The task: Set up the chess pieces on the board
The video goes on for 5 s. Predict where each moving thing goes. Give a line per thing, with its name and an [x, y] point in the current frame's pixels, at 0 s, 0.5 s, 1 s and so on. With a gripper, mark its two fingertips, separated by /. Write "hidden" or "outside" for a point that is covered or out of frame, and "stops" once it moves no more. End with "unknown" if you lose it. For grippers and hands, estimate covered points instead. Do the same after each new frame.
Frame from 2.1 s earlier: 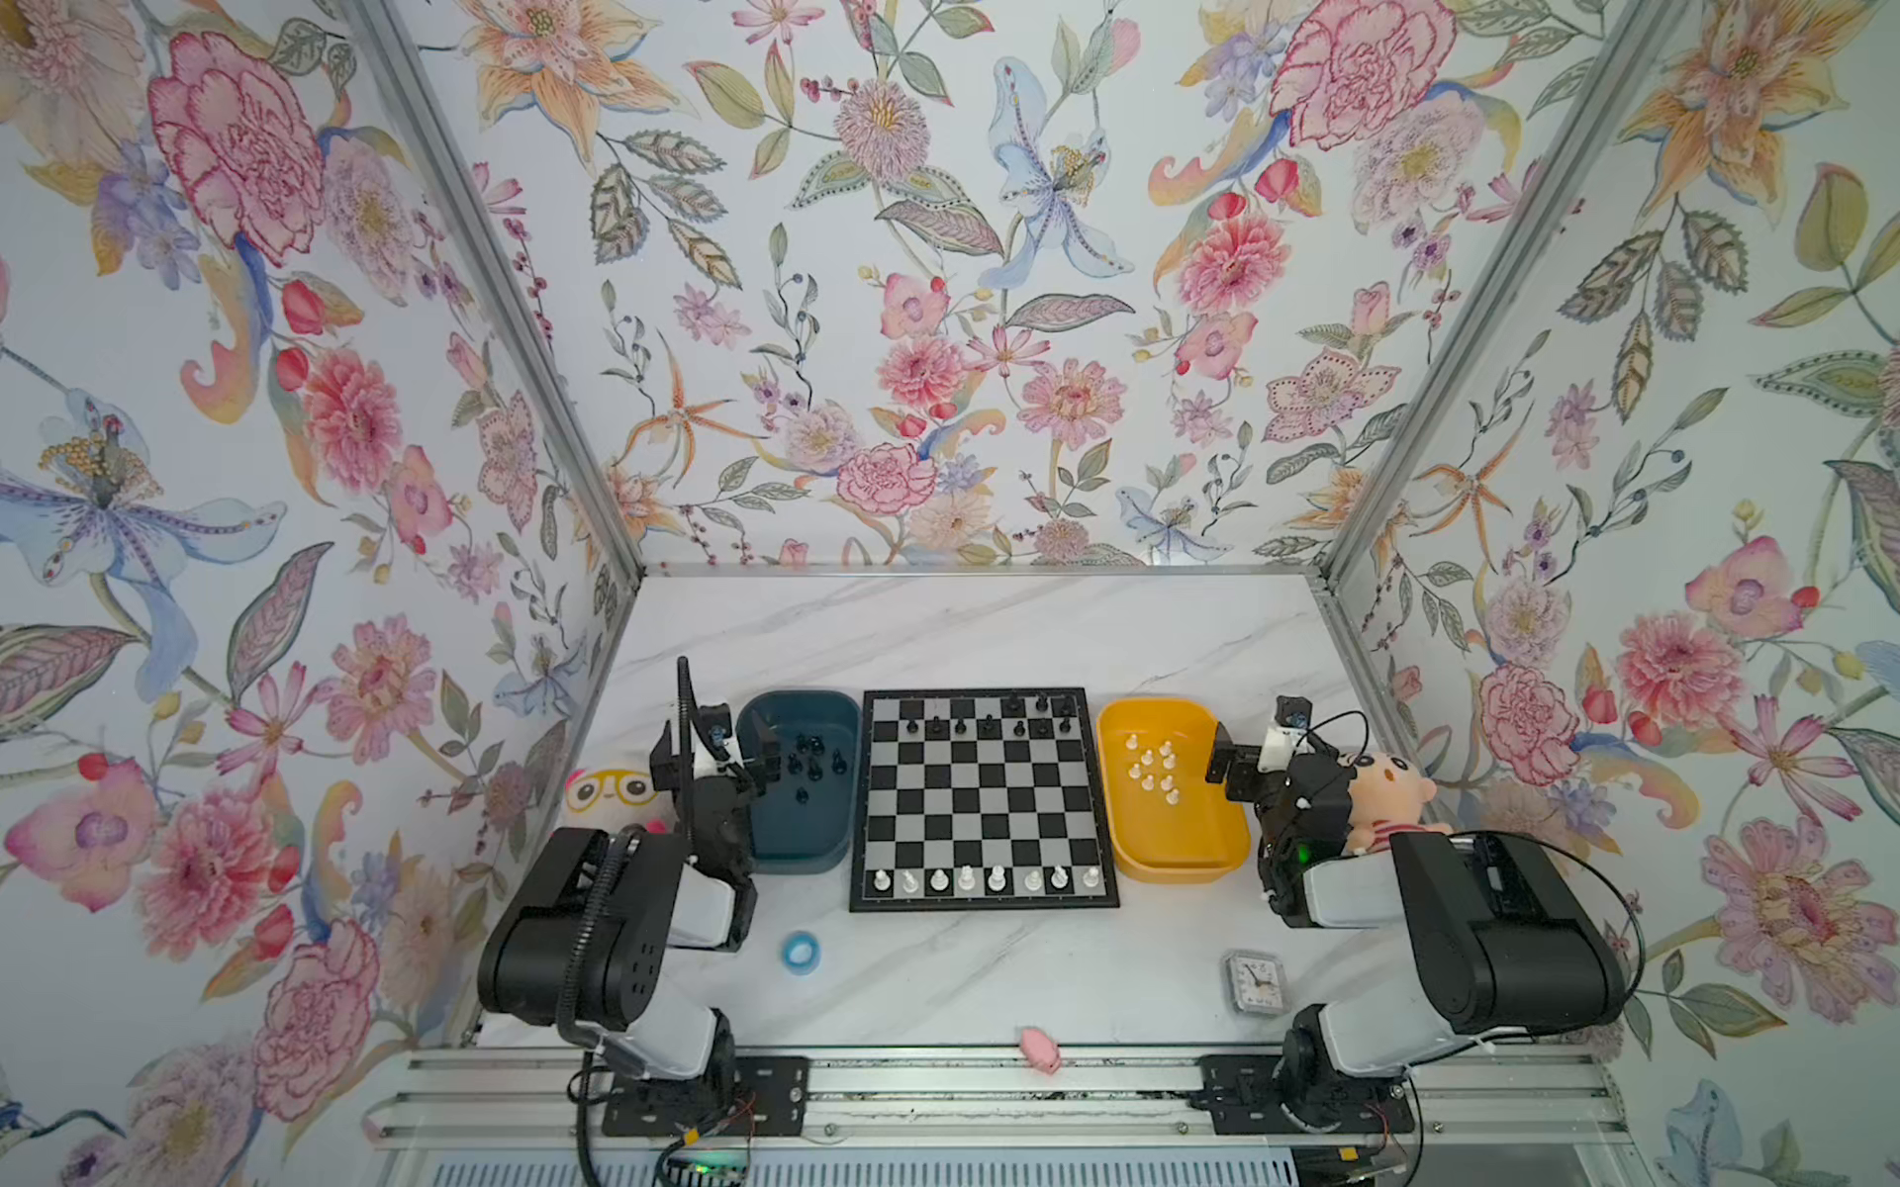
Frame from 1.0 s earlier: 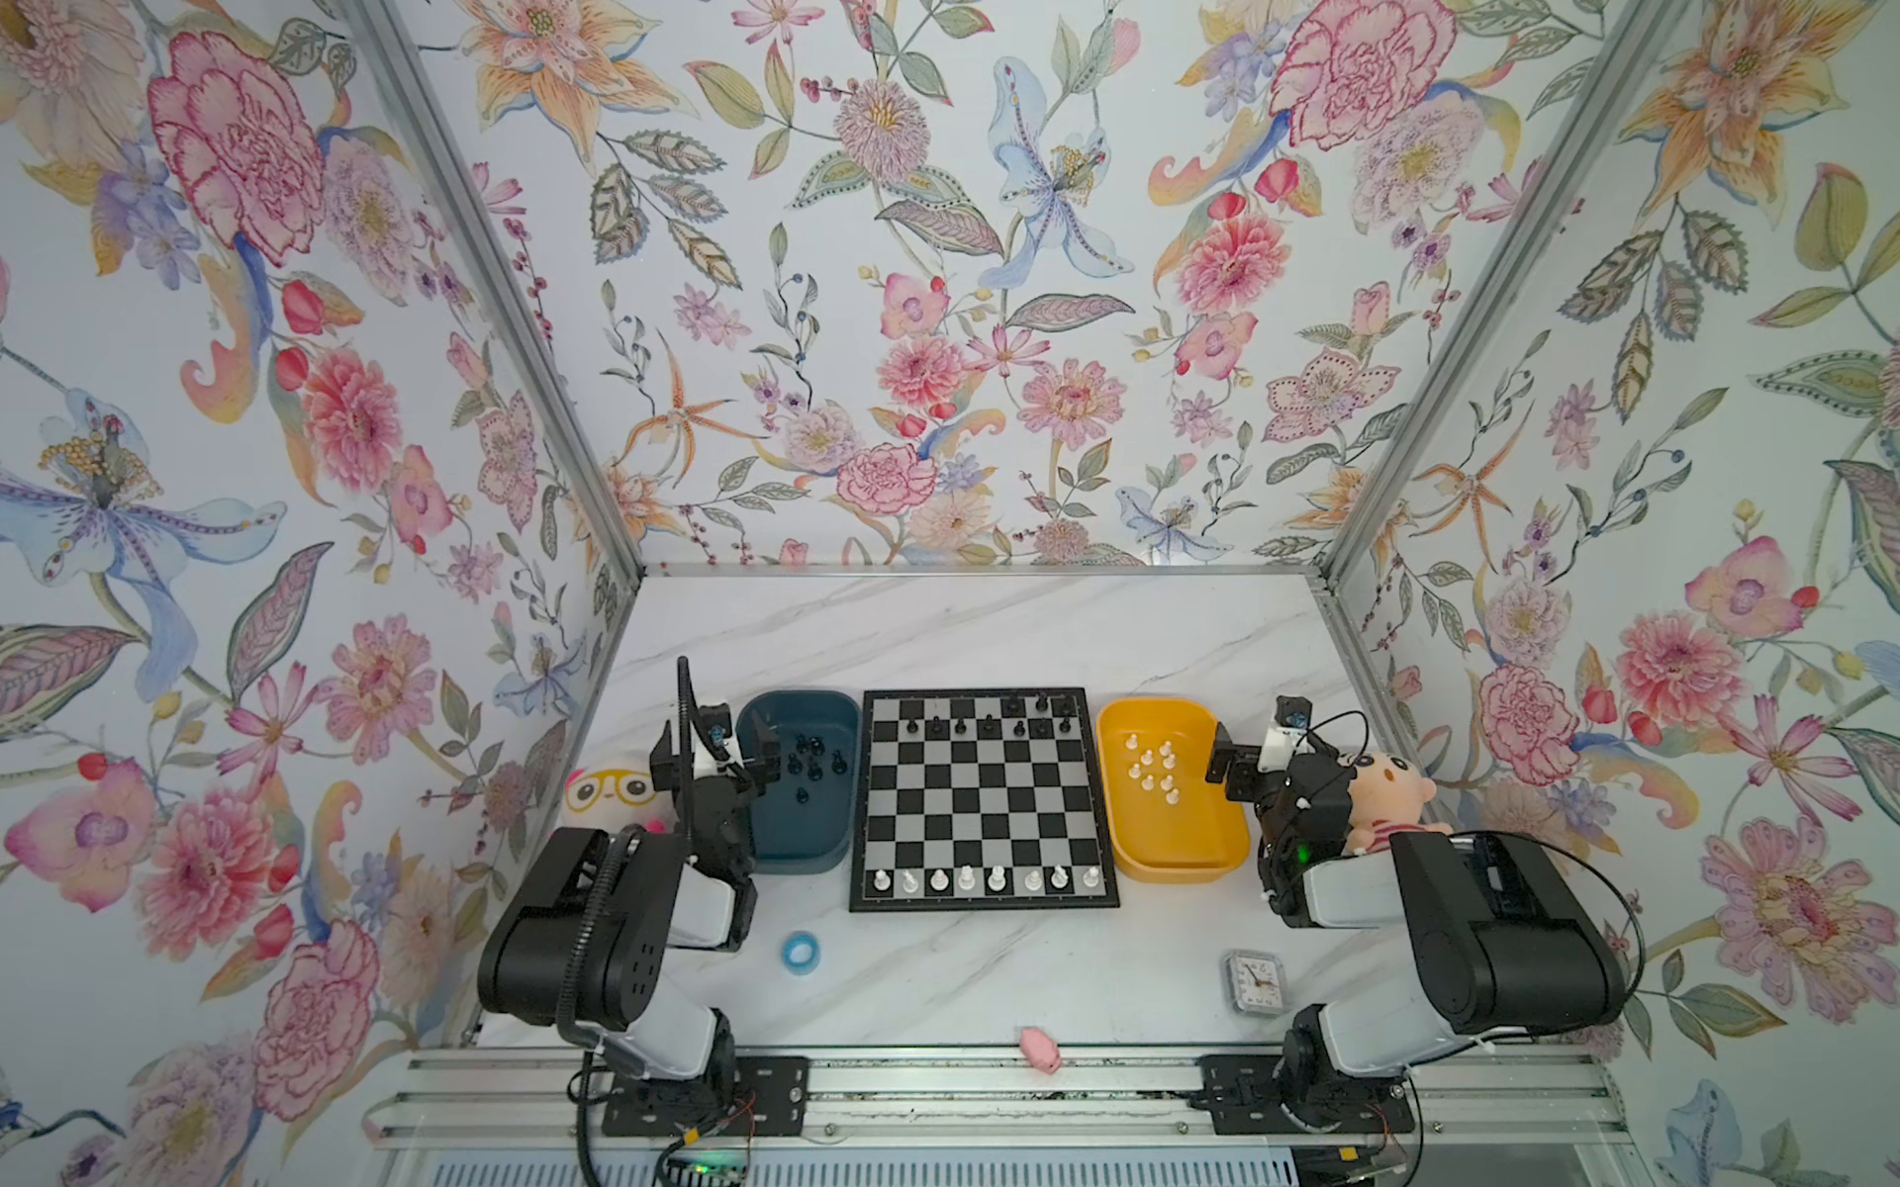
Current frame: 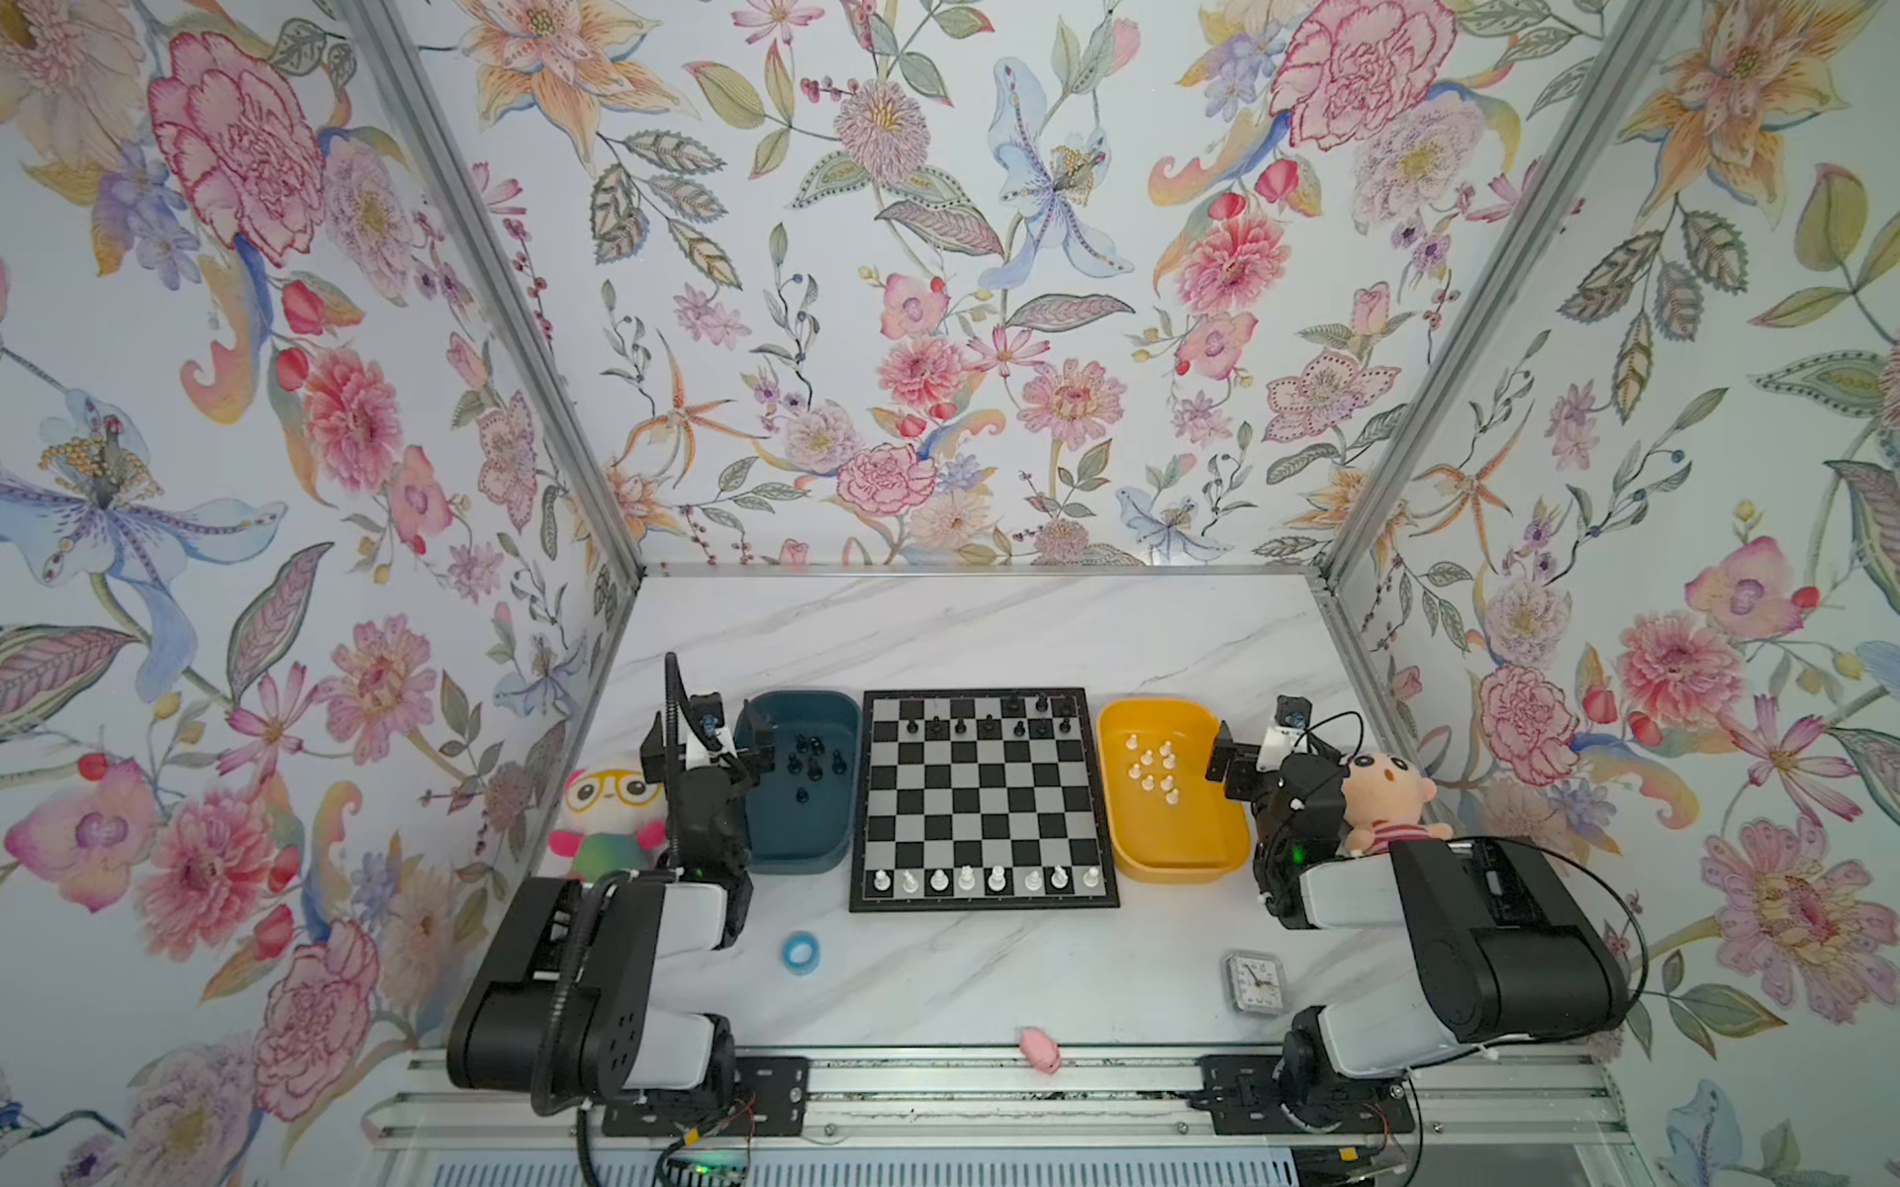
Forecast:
robot's left gripper: [664, 716]/[746, 704] [660, 667]/[743, 656] [725, 617]/[799, 619] [773, 594]/[839, 599] stops
robot's right gripper: [1224, 726]/[1301, 734] [1246, 685]/[1330, 697] [1223, 671]/[1304, 677] [1155, 691]/[1209, 690] [1137, 714]/[1172, 714] [1126, 723]/[1156, 722] [1130, 732]/[1154, 731] [1125, 729]/[1145, 729] stops

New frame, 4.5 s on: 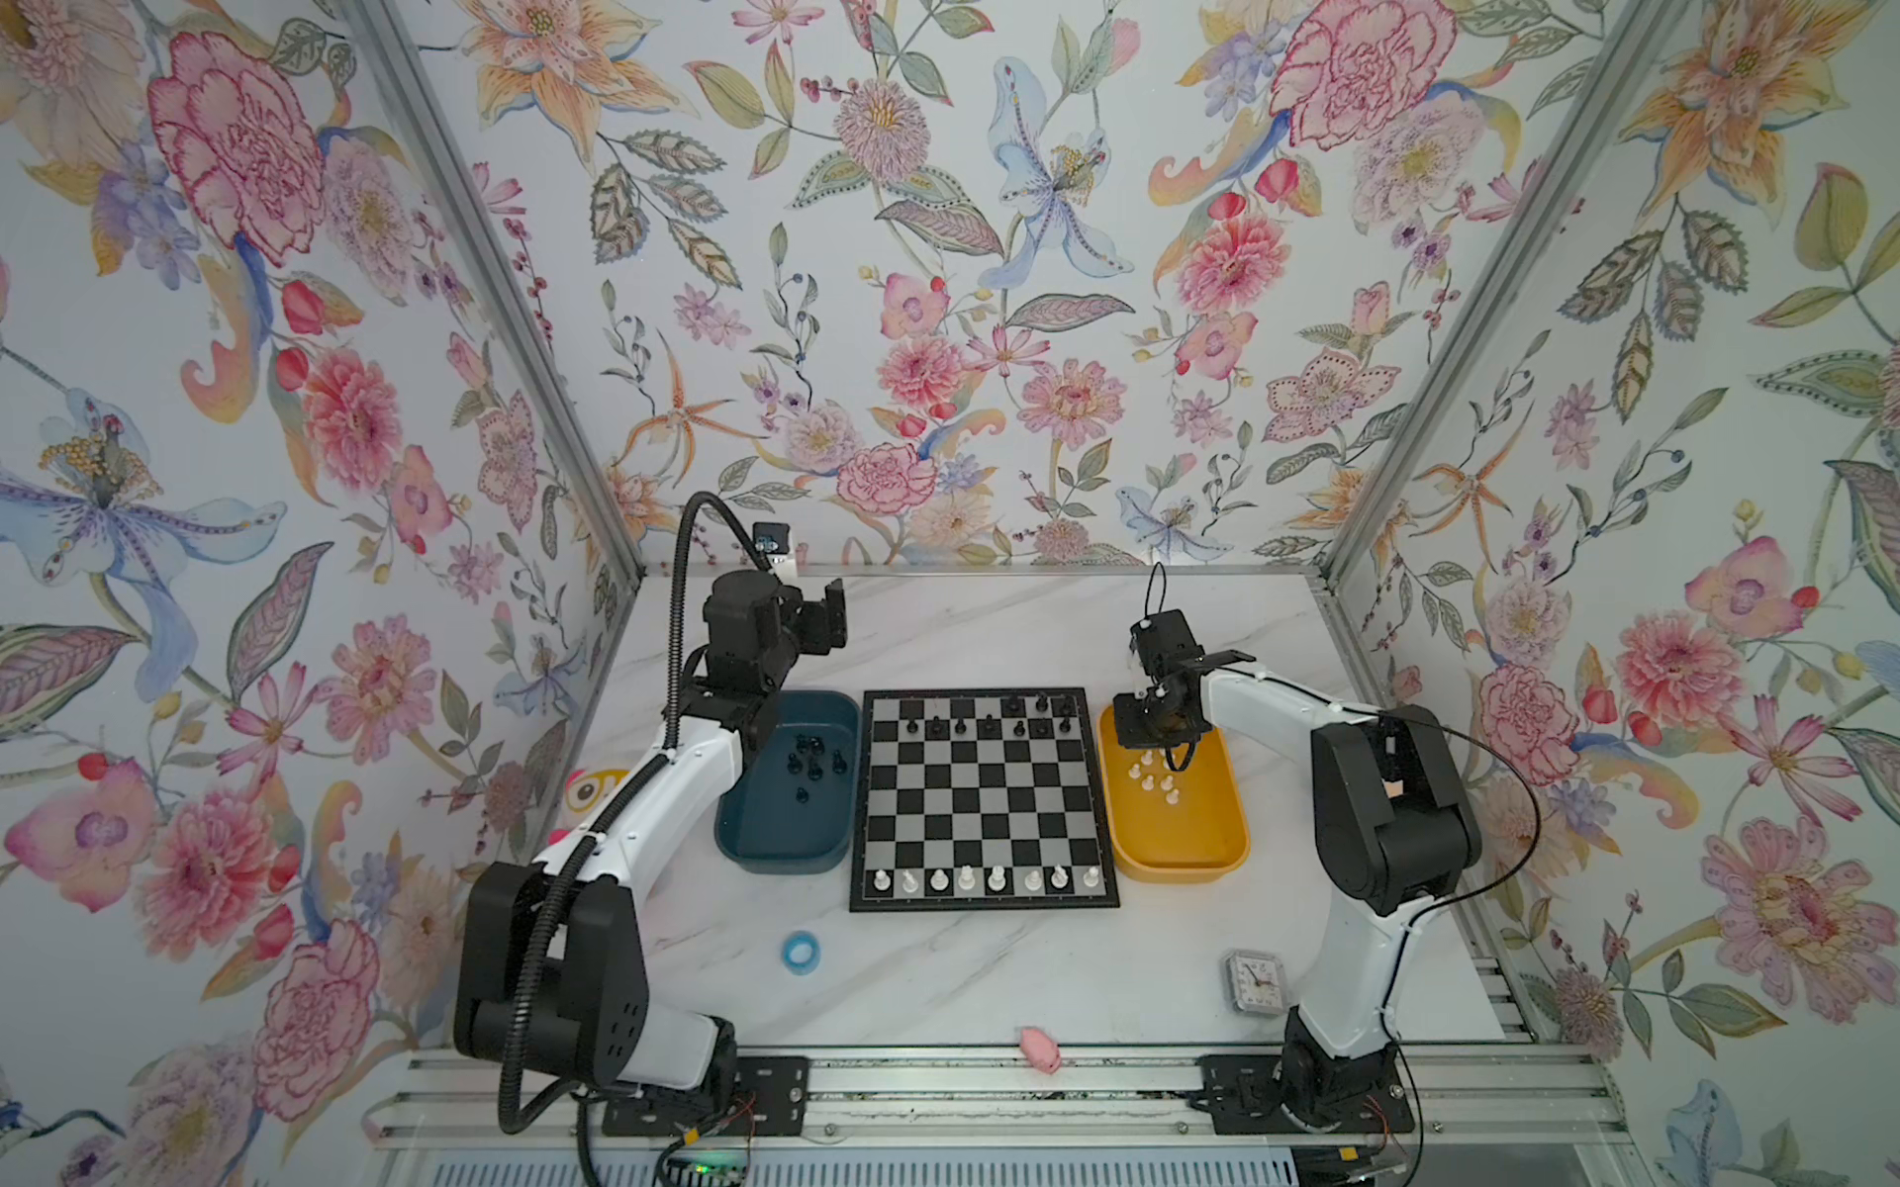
robot's left gripper: [774, 581]/[842, 584] [774, 581]/[841, 584] [772, 586]/[840, 589] [745, 605]/[820, 607] [691, 648]/[771, 640] [641, 689]/[722, 668] [624, 697]/[706, 670] stops
robot's right gripper: [1127, 735]/[1140, 734] [1130, 736]/[1136, 736] [1134, 731]/[1138, 730] [1098, 700]/[1102, 699] [954, 777]/[957, 775] [901, 830]/[904, 827] [882, 842]/[886, 839] [875, 847]/[879, 844] [875, 851]/[879, 848] [872, 858]/[888, 844] [909, 763]/[927, 753]

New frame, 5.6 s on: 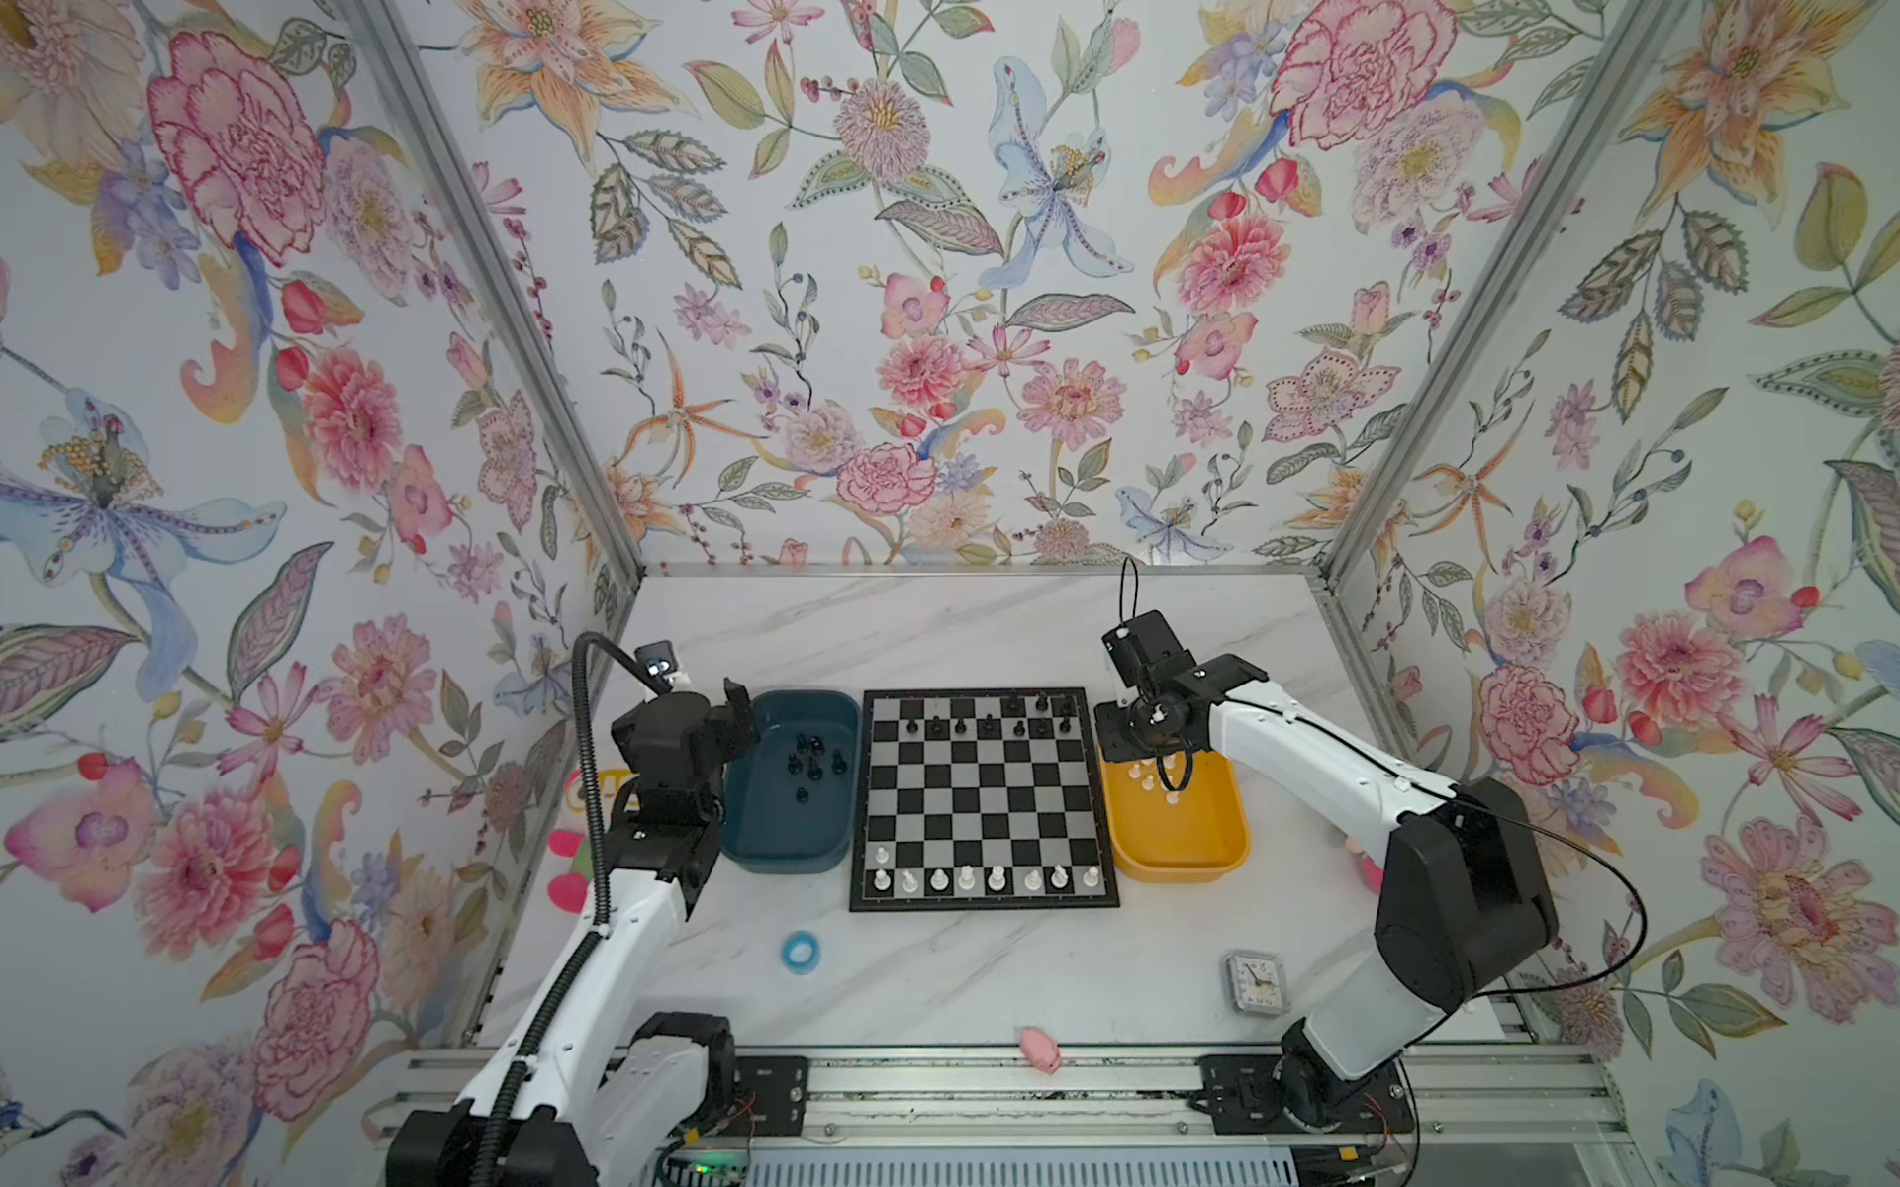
robot's right gripper: [1110, 740]/[1127, 738] [1127, 751]/[1142, 749] [1126, 758]/[1140, 757] [1126, 765]/[1139, 764] [1131, 767]/[1134, 766] [1135, 754]/[1139, 754] [1036, 749]/[1040, 748] [942, 823]/[944, 821] [913, 848]/[916, 846] stops

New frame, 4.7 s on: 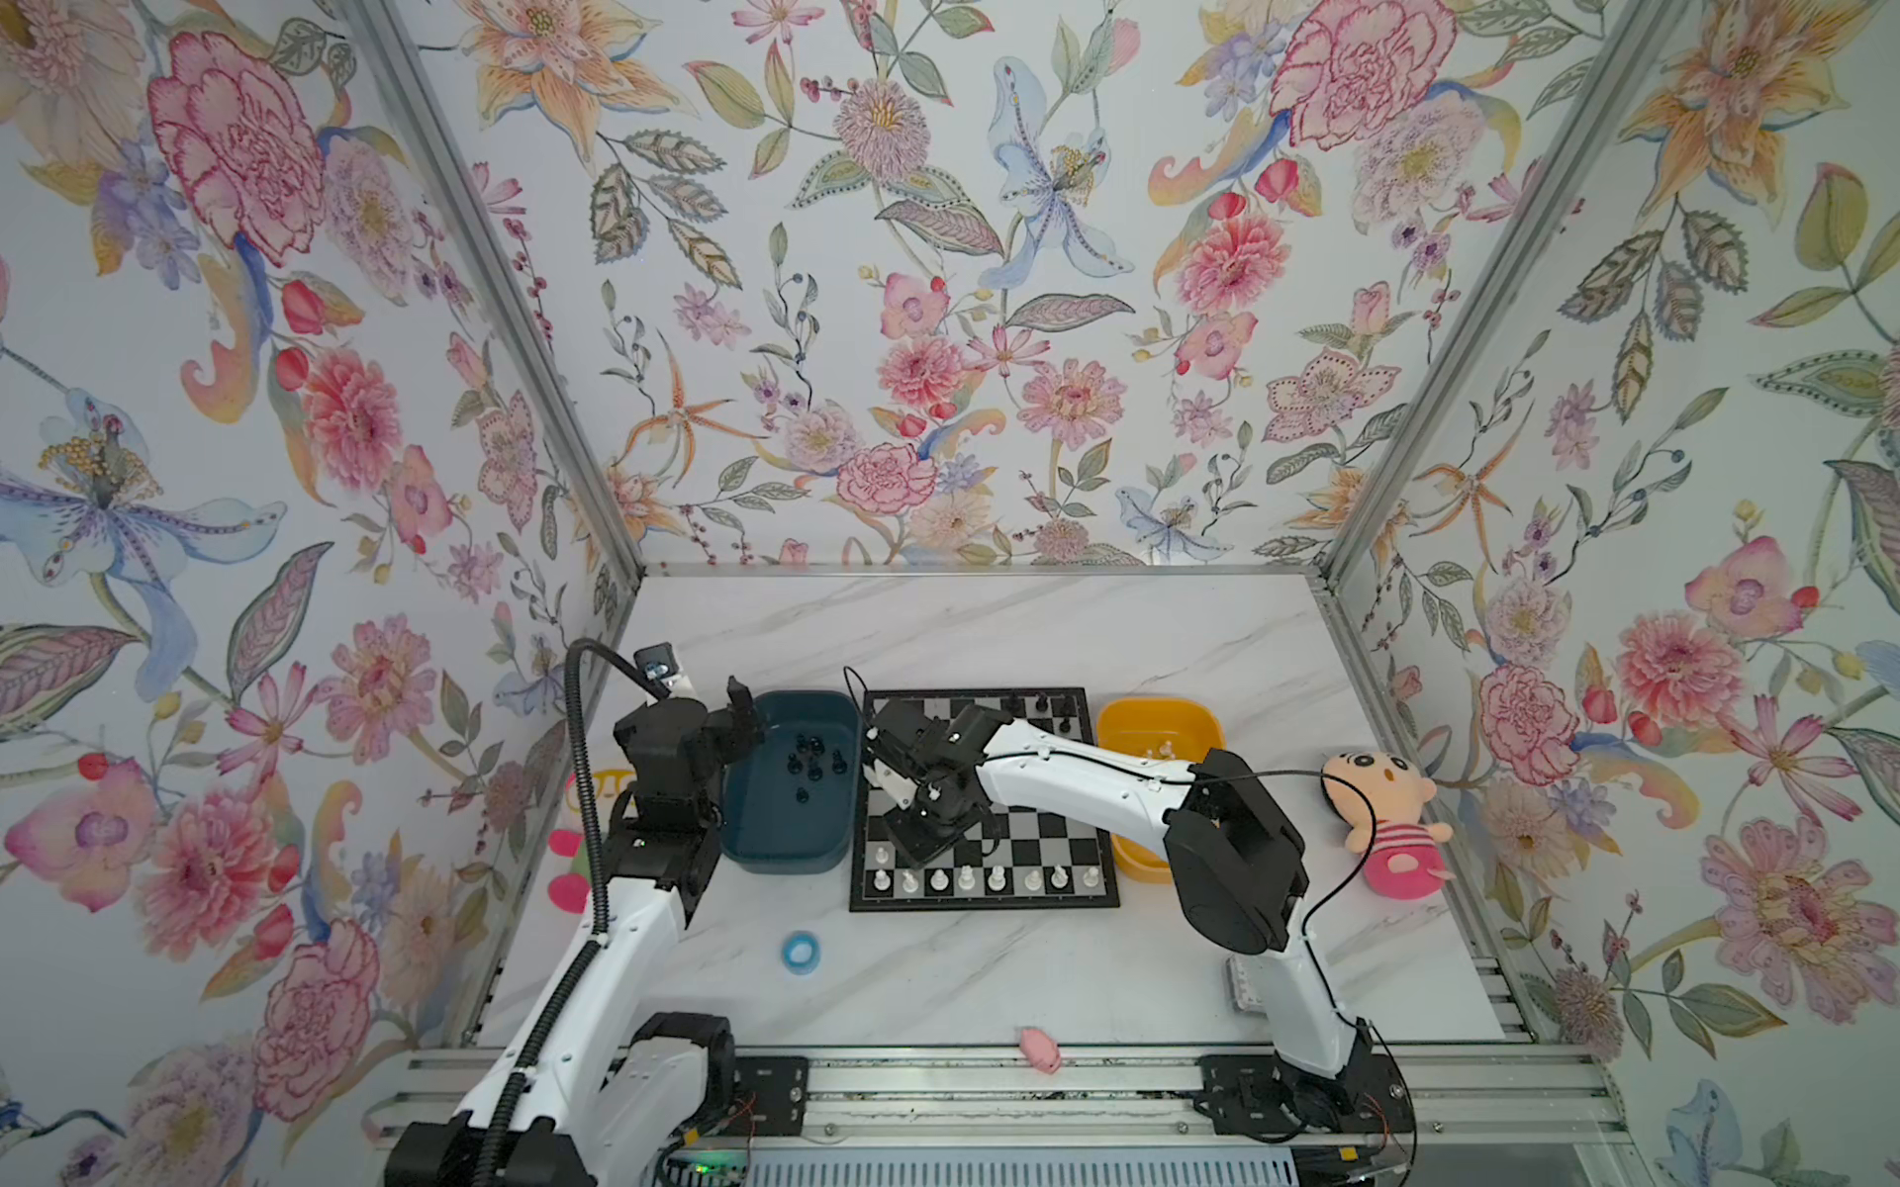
robot's right gripper: [911, 855]/[914, 852] [910, 850]/[913, 848] [911, 851]/[914, 849] [906, 847]/[909, 845] [904, 850]/[911, 845] [900, 851]/[917, 841] [910, 815]/[931, 802] [1045, 738]/[1070, 732] [1139, 747]/[1162, 746] stops

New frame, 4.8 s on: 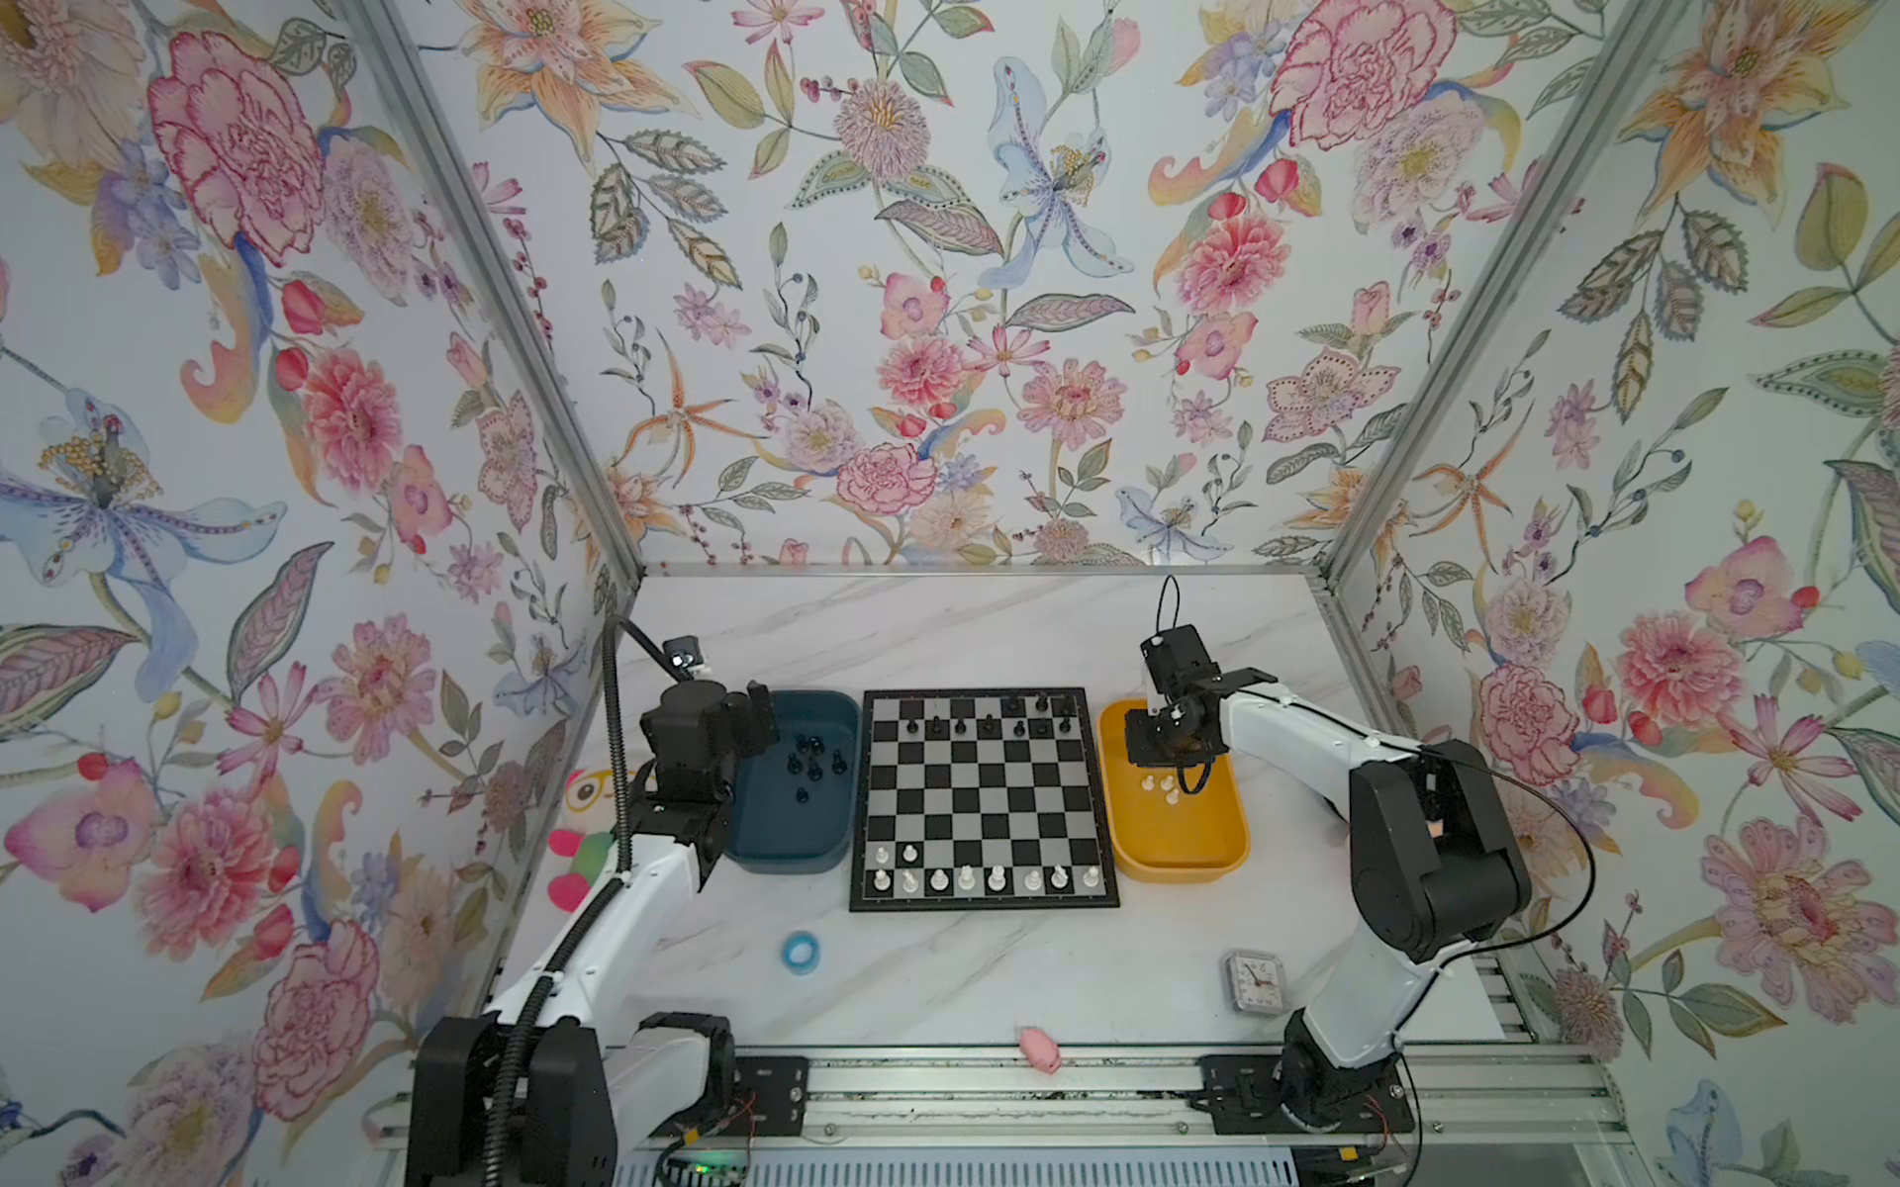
robot's right gripper: [1137, 752]/[1155, 752] [1138, 755]/[1154, 755] [1138, 754]/[1151, 754] [1142, 752]/[1146, 752] [1140, 742]/[1144, 742] [1030, 752]/[1034, 750] [946, 823]/[949, 822] [935, 835]/[938, 834] [935, 839]/[938, 837] stops

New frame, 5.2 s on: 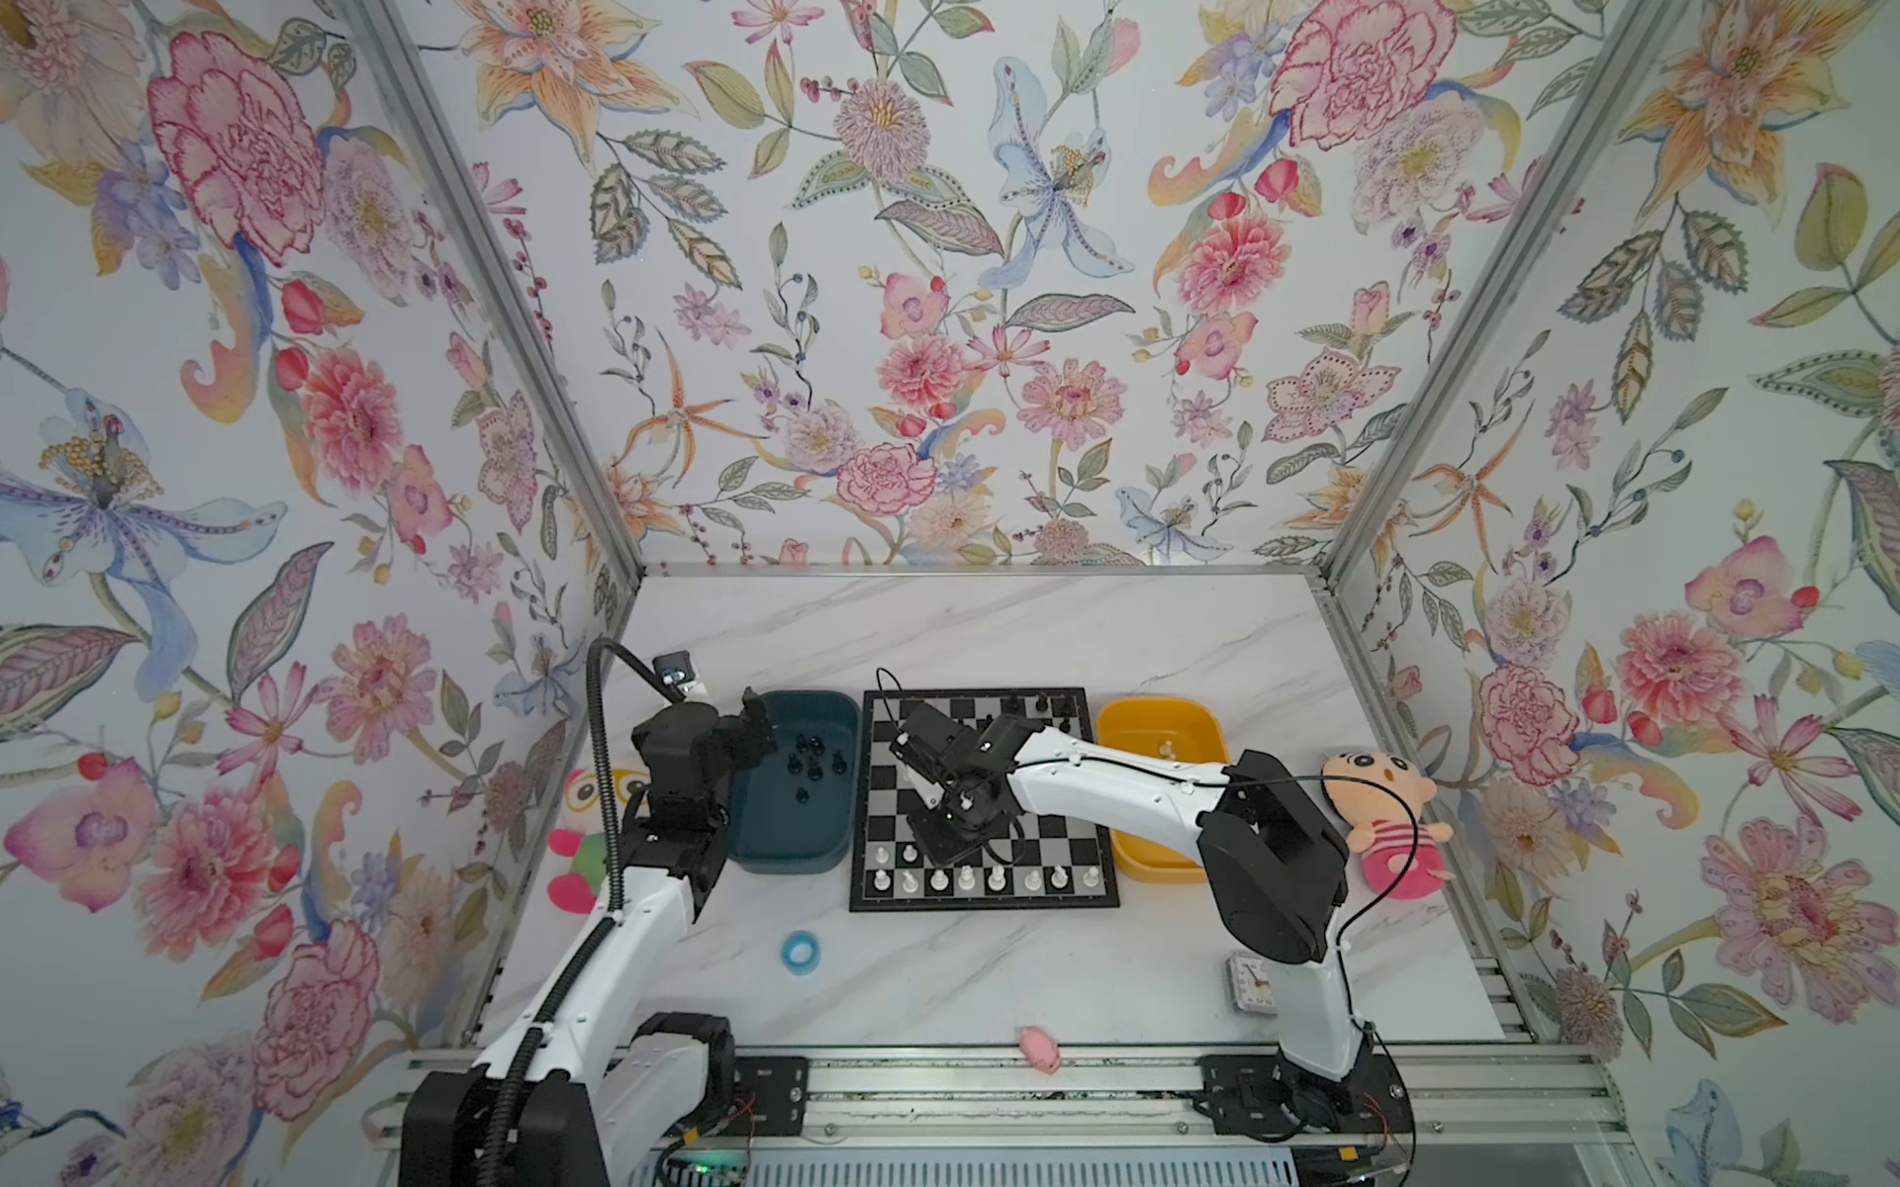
robot's left gripper: [674, 713]/[750, 693] [674, 713]/[749, 693] [672, 708]/[748, 689] [698, 661]/[762, 647] [753, 743]/[796, 737] [776, 787]/[806, 781] [788, 783]/[811, 779] [795, 788]/[812, 785] [800, 786]/[807, 785] [800, 786]/[806, 785] [785, 757]/[791, 756]
robot's right gripper: [934, 853]/[941, 849] [932, 853]/[946, 846] [933, 812]/[949, 803] [997, 684]/[1016, 680] [1037, 655]/[1054, 653] [1038, 651]/[1054, 649] [1044, 659]/[1059, 657] stops

